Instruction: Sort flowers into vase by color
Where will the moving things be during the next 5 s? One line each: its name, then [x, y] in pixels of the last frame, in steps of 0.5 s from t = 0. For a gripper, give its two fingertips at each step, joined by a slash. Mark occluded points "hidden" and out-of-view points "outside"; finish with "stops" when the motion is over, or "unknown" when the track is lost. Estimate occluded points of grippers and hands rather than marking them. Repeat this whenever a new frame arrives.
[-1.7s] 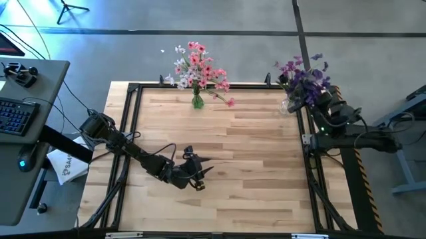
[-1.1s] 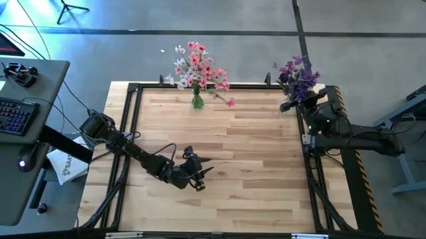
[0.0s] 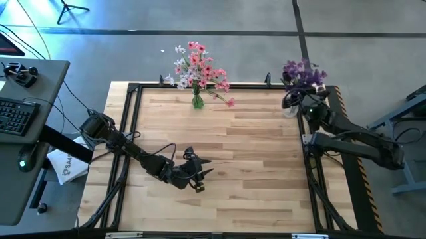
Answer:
robot's right gripper: [293, 88]/[300, 87] [297, 83]/[310, 80] [290, 89]/[303, 86] [298, 85]/[311, 82] [299, 81]/[308, 78] [299, 73]/[300, 73] [304, 80]/[307, 78] [296, 86]/[298, 83] [275, 128]/[276, 124] [275, 123]/[279, 119] [286, 107]/[295, 105]

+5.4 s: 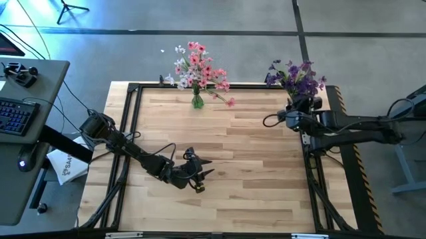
robot's right gripper: [288, 99]/[294, 97] [295, 102]/[295, 101] [288, 93]/[296, 89] [285, 89]/[288, 87] [291, 91]/[292, 91] [284, 88]/[293, 83] [288, 94]/[289, 93] [288, 90]/[295, 86] [285, 87]/[295, 79] [260, 160]/[261, 148] [279, 129]/[290, 125]

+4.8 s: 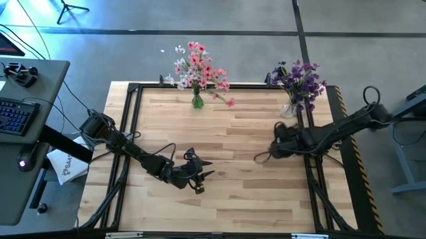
clear glass vase: [290, 109] [290, 109] [286, 105] [286, 104] [286, 104] [278, 102] [271, 100] [266, 99] stops
bunch of purple flowers: [298, 84] [298, 84] [292, 79] [291, 79] [291, 79] [284, 78] [276, 76] [271, 75] stops
robot's left gripper: [213, 164]/[215, 171] [213, 164]/[215, 171] [213, 164]/[215, 171] [213, 164]/[215, 171] [213, 164]/[215, 171] [213, 164]/[215, 171] [213, 165]/[215, 171] [213, 165]/[215, 171] [209, 165]/[211, 171] [187, 146]/[189, 149] [177, 133]/[177, 133]
robot's right gripper: [271, 143]/[279, 135] [282, 115]/[297, 113] [277, 108]/[290, 105] [274, 108]/[281, 105] [276, 119]/[284, 115] [276, 104]/[291, 100] [270, 100]/[279, 96] [267, 102]/[273, 99] [264, 121]/[269, 118] [258, 157]/[258, 156] [266, 146]/[266, 146]

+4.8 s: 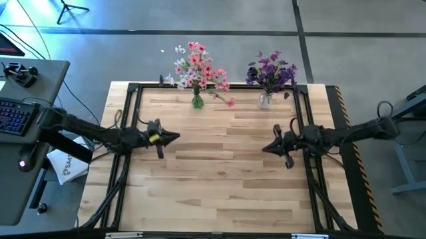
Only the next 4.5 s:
robot's left gripper: [181, 136]/[181, 137] [171, 131]/[171, 131] [168, 136]/[168, 136] stops
robot's right gripper: [262, 151]/[262, 151] [270, 147]/[270, 147] [270, 142]/[270, 142] [266, 138]/[266, 138] stops

